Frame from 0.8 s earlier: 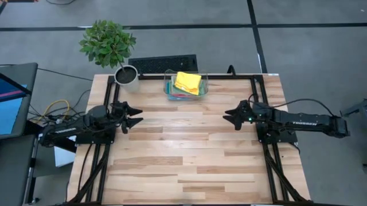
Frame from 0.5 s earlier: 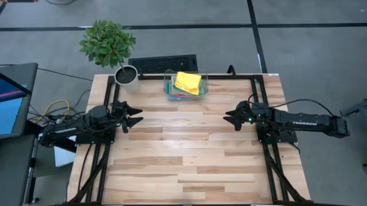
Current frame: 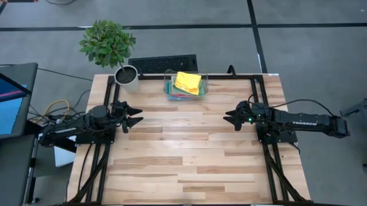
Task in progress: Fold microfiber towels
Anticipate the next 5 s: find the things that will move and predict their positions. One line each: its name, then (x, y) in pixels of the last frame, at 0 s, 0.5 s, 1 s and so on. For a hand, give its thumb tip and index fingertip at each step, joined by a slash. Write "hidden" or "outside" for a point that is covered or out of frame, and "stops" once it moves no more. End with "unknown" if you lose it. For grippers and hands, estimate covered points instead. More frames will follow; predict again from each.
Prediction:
human hand: outside outside (61, 186)/(67, 182) (65, 178)/(71, 173) (65, 169)/(71, 165) (39, 193)/(49, 190) outside outside (1, 183)/(11, 181) (1, 184)/(13, 180) (3, 182)/(15, 180)

